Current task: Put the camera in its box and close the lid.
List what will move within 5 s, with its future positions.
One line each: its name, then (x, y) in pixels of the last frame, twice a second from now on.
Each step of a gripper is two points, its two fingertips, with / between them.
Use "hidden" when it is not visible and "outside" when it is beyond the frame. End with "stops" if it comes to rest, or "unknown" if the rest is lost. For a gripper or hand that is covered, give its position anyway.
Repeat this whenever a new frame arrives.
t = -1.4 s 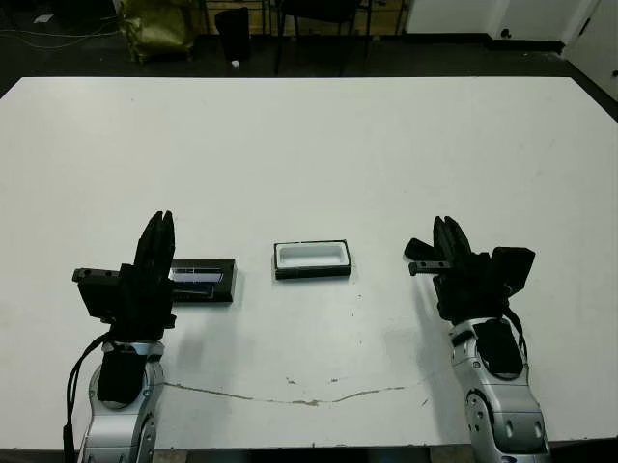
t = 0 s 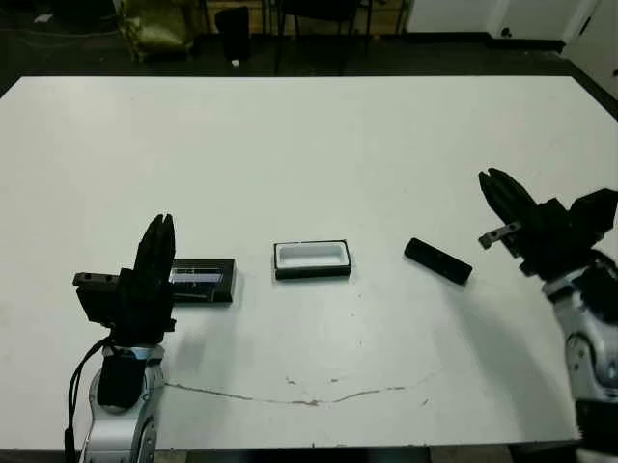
right gripper: (481, 172)/(490, 168) (461, 192)/(479, 174) (441, 212)/(469, 180) (424, 230)/(458, 190) (426, 246)/(454, 206) (431, 256)/(457, 216) (430, 264)/(456, 223) (427, 274)/(452, 231) (426, 282)/(451, 239) (427, 278)/(447, 246) (435, 275)/(447, 253)

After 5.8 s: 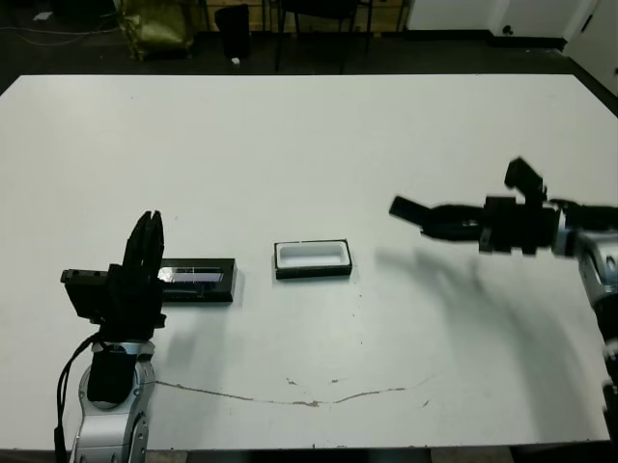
slim black camera: (424, 216) (369, 147) (324, 171) (322, 192) (325, 214) (324, 232) (319, 237) (317, 239) (314, 238) (312, 240) (312, 243)
left gripper: (149, 211)/(157, 211) (150, 212)/(158, 212) (150, 214)/(158, 214) (150, 215)/(158, 215) (150, 217)/(159, 217) (153, 218)/(162, 218) (157, 218)/(166, 218) (158, 219)/(166, 219) stops
right gripper: (420, 231)/(429, 210) (368, 167)/(373, 138) (328, 188)/(329, 160) (326, 208)/(326, 181) (329, 229)/(328, 204) (328, 245)/(326, 222) (325, 251)/(322, 227) (323, 253)/(320, 229) (319, 252)/(316, 229) stops

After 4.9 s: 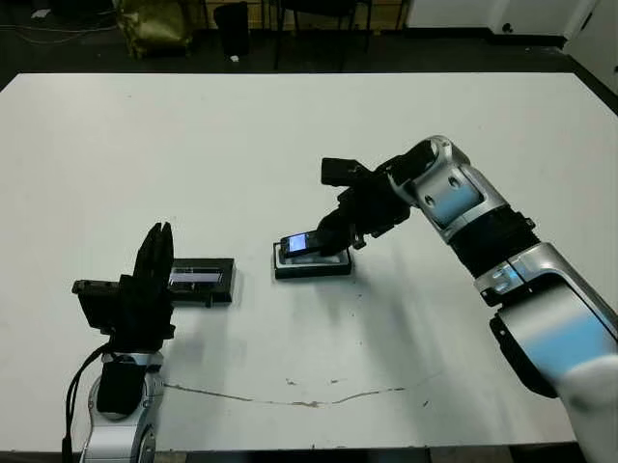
slim black camera: (312, 242) (310, 249) (310, 251) stops
right gripper: (319, 255)/(315, 232) (319, 261)/(314, 237) (320, 262)/(315, 239) (317, 262)/(311, 239) (317, 267)/(306, 239) (321, 288)/(297, 237) (318, 277)/(294, 219) (315, 241)/(308, 199) (312, 205)/(322, 180) (313, 195)/(328, 178) (316, 202)/(327, 189)

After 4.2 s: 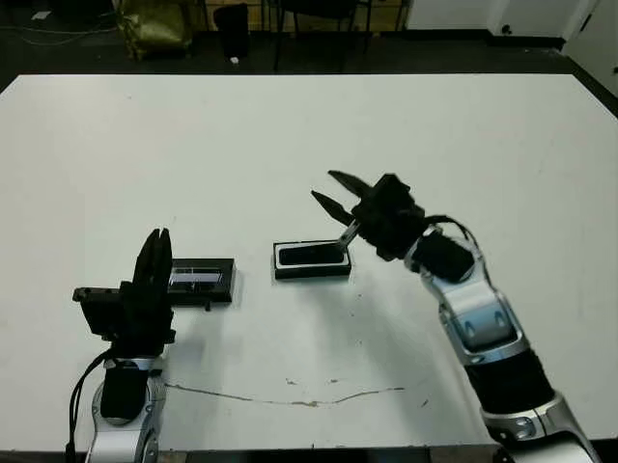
left gripper: (157, 229)/(166, 229) (158, 229)/(166, 229) (158, 229)/(167, 229) (158, 230)/(167, 230) (158, 230)/(167, 230) (158, 230)/(167, 230) (155, 229)/(164, 229) (149, 228)/(158, 228) (129, 220)/(138, 221) (115, 207)/(124, 212) (149, 228)/(154, 215)
right gripper: (311, 191)/(328, 172) (314, 198)/(327, 182) (318, 205)/(326, 193) (320, 213)/(325, 205) (317, 229)/(322, 221) (314, 245)/(319, 238) (346, 233)/(353, 228) (402, 205)/(412, 201) (438, 207)/(449, 206) (445, 231)/(454, 230) (452, 220)/(462, 219)

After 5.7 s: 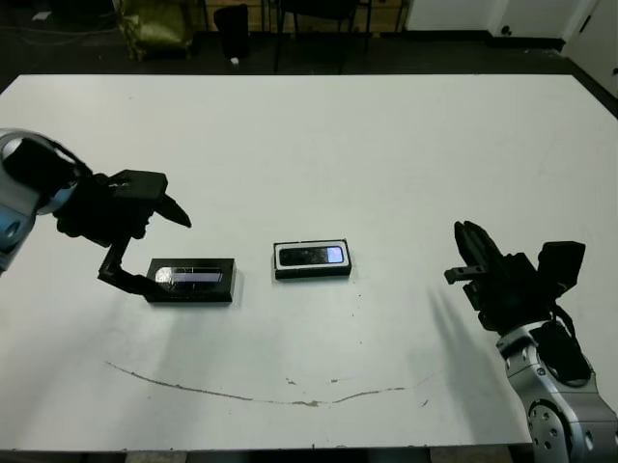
black box lid: (190, 280) (190, 280) (190, 280) (190, 280) (190, 280) (190, 280) (190, 280) (191, 276) (193, 255) (196, 234) (202, 213)
left gripper: (168, 294)/(191, 227) (174, 287)/(201, 229) (180, 285)/(208, 230) (174, 292)/(205, 235) (183, 308)/(208, 248) (183, 312)/(207, 253) (180, 313)/(200, 254) (180, 306)/(196, 250) (183, 284)/(194, 235) (186, 261)/(193, 220) (193, 239)/(196, 204)
right gripper: (457, 222)/(466, 221) (451, 228)/(460, 227) (451, 231)/(460, 231) (451, 232)/(460, 231) (451, 234)/(460, 233) (451, 237)/(460, 236) (455, 237)/(465, 236) (456, 236)/(466, 235) (454, 238)/(463, 237) (451, 240)/(460, 239) (447, 243)/(456, 242)

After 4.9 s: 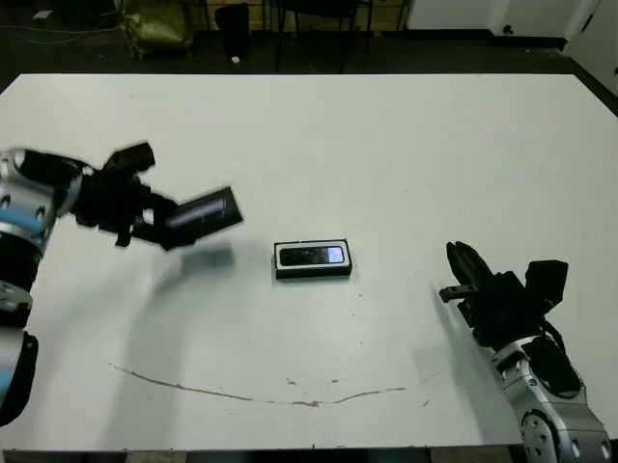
black box lid: (198, 218) (221, 195) (244, 206) (256, 219) (270, 228) (279, 240) (290, 248) (291, 249) (287, 251) (296, 251) (306, 251)
left gripper: (188, 243)/(192, 208) (210, 223)/(211, 186) (234, 234)/(232, 198) (247, 246)/(244, 210) (261, 254)/(258, 218) (269, 266)/(267, 231) (280, 272)/(278, 238) (281, 272)/(279, 239) (277, 273)/(279, 240) (287, 274)/(288, 241) (296, 273)/(297, 241)
right gripper: (449, 242)/(458, 241) (439, 246)/(447, 245) (436, 242)/(445, 241) (441, 235)/(450, 235) (441, 233)/(449, 233) (440, 234)/(448, 234) (439, 234)/(448, 234) (439, 234)/(448, 234) (441, 235)/(451, 235) stops

